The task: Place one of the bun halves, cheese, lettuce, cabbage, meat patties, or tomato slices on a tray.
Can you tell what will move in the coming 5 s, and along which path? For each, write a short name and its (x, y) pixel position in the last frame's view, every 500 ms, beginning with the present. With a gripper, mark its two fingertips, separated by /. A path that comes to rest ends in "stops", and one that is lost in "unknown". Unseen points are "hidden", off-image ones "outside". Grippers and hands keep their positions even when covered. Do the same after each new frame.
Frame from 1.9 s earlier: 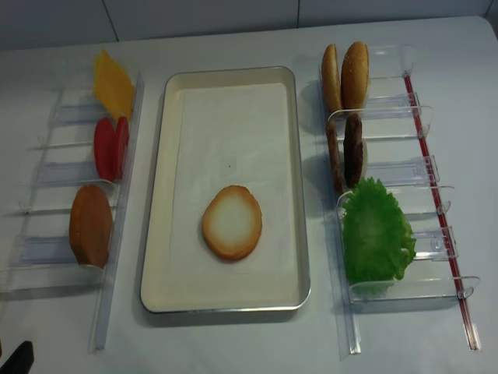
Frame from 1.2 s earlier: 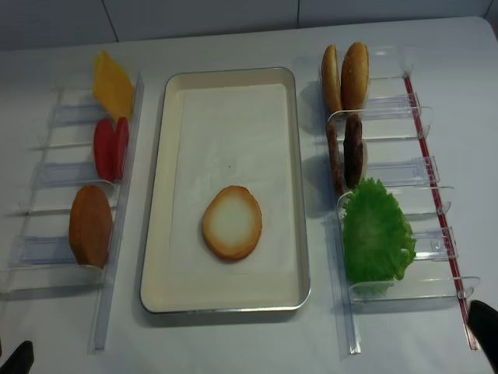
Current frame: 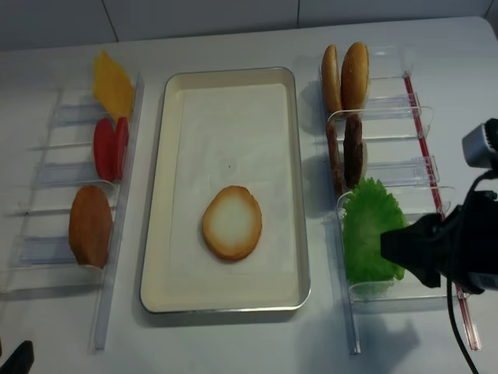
round green lettuce leaf: (374, 232) (373, 232) (368, 220) (363, 209) (358, 198) (276, 215) (216, 215) (209, 212) (221, 216) (227, 218) (229, 221)
right gripper: (381, 239)/(384, 254) (371, 230)/(374, 240) (371, 215)/(374, 225) (371, 200)/(373, 210) (371, 185)/(373, 195) (281, 199)/(283, 207) (213, 180)/(216, 190) (204, 168)/(208, 177) (218, 175)/(222, 184) (224, 182)/(228, 191) (225, 183)/(230, 193)

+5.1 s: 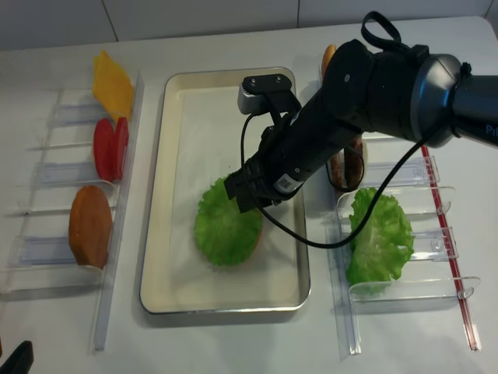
right gripper: (225, 183)/(230, 193) (238, 158)/(245, 170) (267, 132)/(275, 145) (290, 115)/(297, 130) (384, 186)/(390, 201) (455, 245)/(460, 261) outside outside outside outside outside

